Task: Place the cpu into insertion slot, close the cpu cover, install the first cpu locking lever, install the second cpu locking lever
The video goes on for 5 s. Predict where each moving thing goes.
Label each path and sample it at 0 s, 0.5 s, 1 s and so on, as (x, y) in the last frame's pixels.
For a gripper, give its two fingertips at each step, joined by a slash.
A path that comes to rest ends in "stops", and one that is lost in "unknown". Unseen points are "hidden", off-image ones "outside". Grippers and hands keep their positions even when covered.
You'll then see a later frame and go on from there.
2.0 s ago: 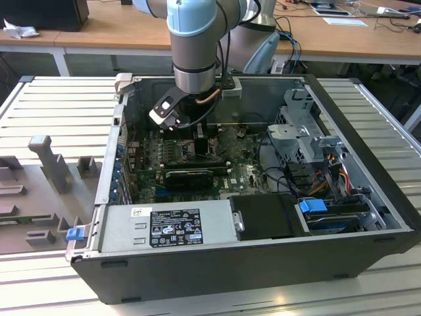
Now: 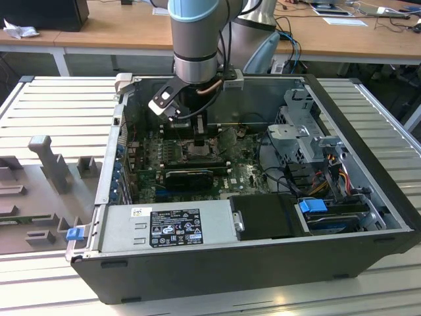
gripper: (199, 145)/(199, 145) (200, 143)/(200, 143) (202, 143)/(202, 143) (202, 139)/(202, 139) (205, 139)/(205, 139) (207, 139)/(207, 139) (209, 139)/(209, 139) (210, 139)/(210, 139) (210, 138)/(210, 137) (210, 136)/(210, 136) (209, 134)/(209, 134)

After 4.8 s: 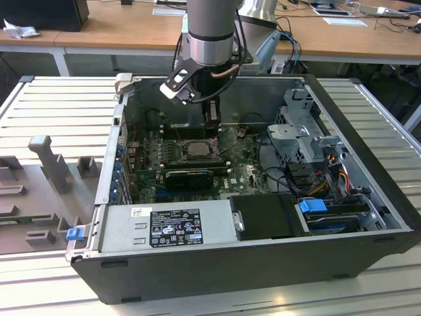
gripper: (209, 135)/(209, 135) (209, 133)/(209, 133) (209, 131)/(209, 131) (209, 129)/(209, 129) (208, 128)/(208, 128) (208, 127)/(208, 127) (216, 127)/(216, 127) (219, 127)/(219, 127) (221, 127)/(221, 127) (224, 127)/(224, 127) (225, 127)/(225, 127)

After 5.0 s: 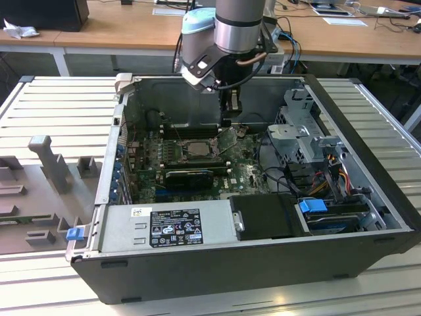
gripper: (225, 127)/(225, 127) (229, 127)/(229, 127) (232, 127)/(232, 127) (238, 129)/(238, 129) (243, 133)/(243, 133) (244, 136)/(244, 135) (240, 137)/(240, 136) (237, 137)/(237, 136) stops

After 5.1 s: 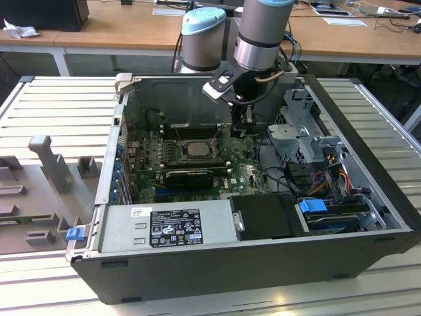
metal CPU socket cover: (222, 139) (221, 138) (219, 138) (217, 138) (214, 138) (211, 140) (208, 141) (205, 143) (202, 145) stops
gripper: (234, 137)/(234, 136) (233, 137)/(233, 137) (233, 137)/(233, 137) (230, 137)/(230, 137) (224, 137)/(224, 137) (217, 139)/(217, 139) (211, 141)/(211, 141) (206, 144)/(206, 144) (202, 144)/(202, 143) stops

